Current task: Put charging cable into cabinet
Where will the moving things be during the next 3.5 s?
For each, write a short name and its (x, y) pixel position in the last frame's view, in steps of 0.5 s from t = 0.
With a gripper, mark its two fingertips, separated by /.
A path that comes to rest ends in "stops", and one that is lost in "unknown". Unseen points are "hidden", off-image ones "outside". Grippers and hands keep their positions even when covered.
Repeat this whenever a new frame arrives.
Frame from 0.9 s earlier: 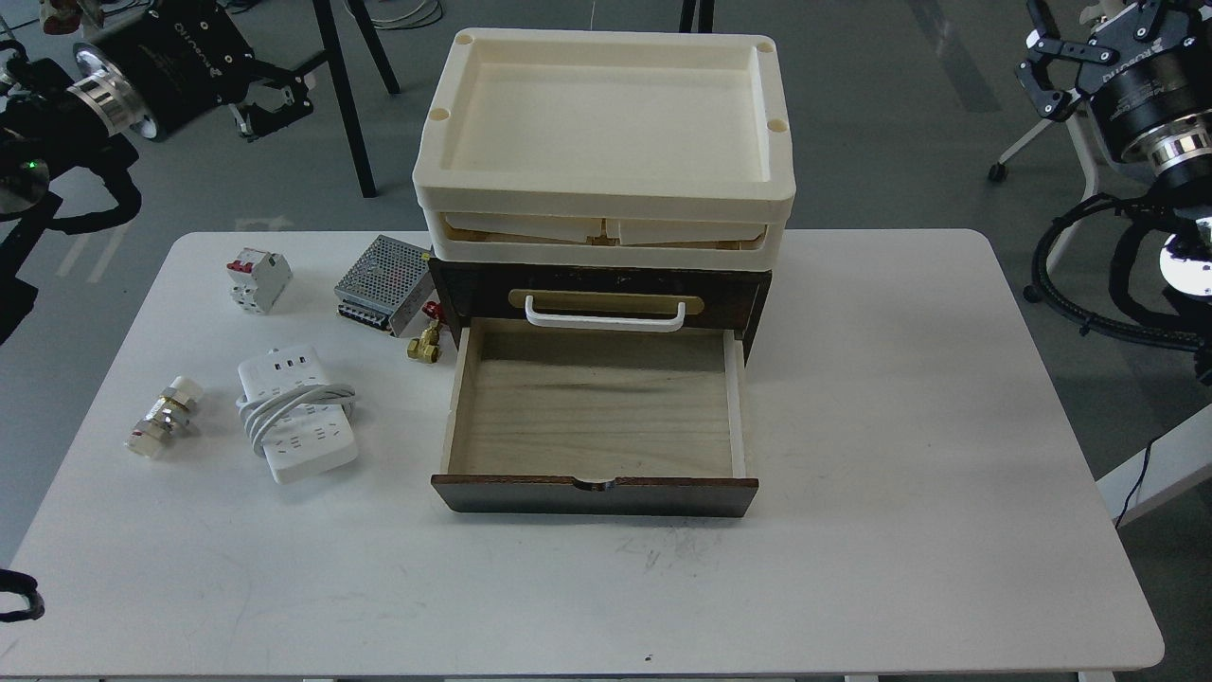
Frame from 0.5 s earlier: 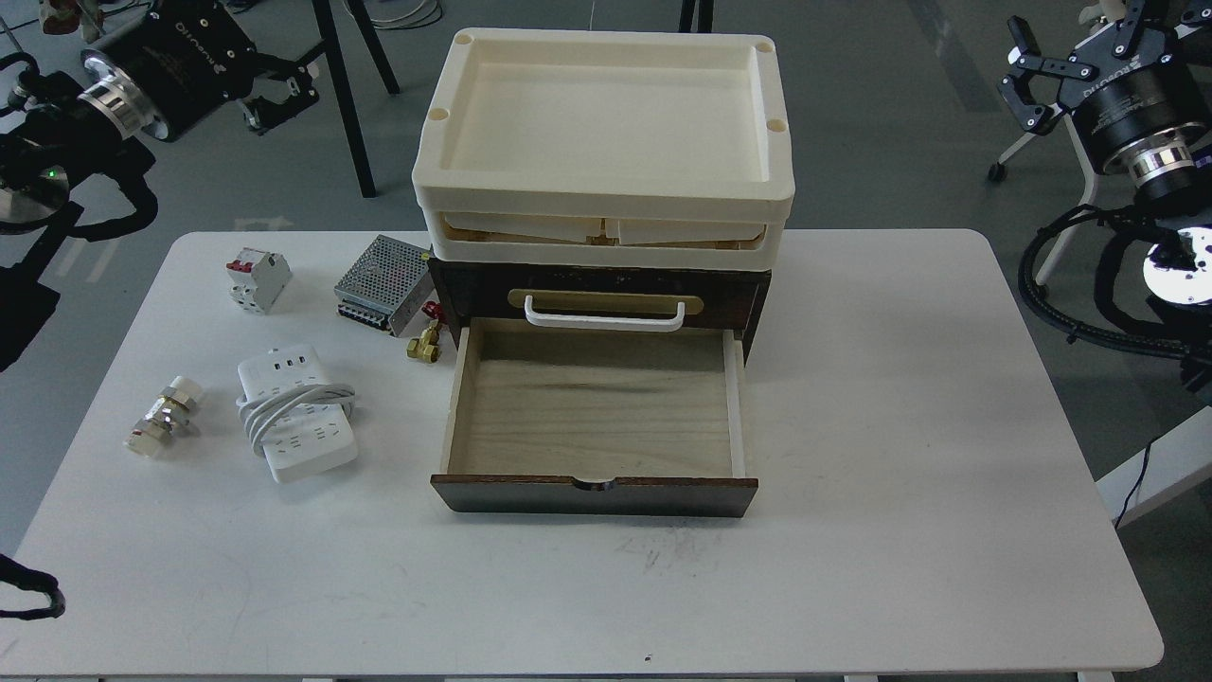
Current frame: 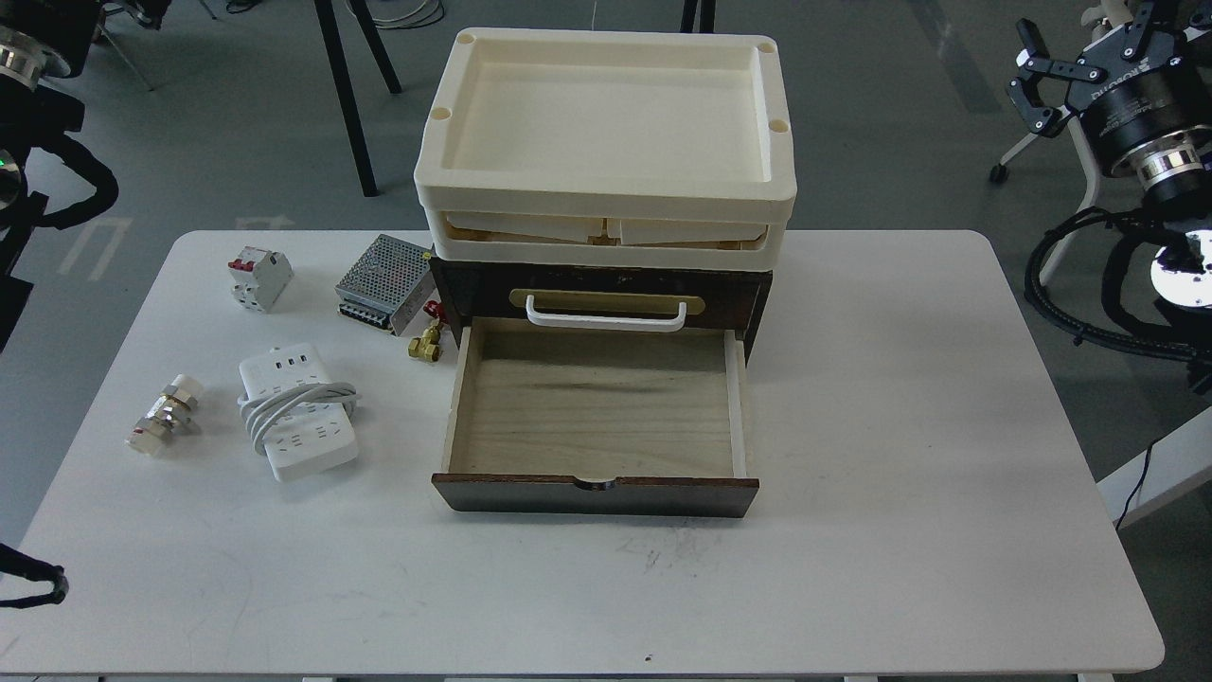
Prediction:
white power strip with coiled cable: (297, 411) (297, 411) (297, 411) (297, 411) (315, 408) (406, 389) (519, 379) (564, 388)
robot's left gripper: outside (399, 237)/(369, 252) (285, 416)/(241, 374) (310, 409)/(285, 386) (312, 379)/(312, 379) (420, 318)/(420, 318) (530, 295)/(530, 295) (549, 337)/(513, 346)
robot's right gripper: outside/(1034, 22) outside/(1057, 57) (1165, 28)/(1063, 101) (1162, 55)/(1063, 125) (1156, 87)/(1061, 153) (1163, 110)/(1069, 175) (1174, 113)/(1080, 178) (1174, 116)/(1080, 181)

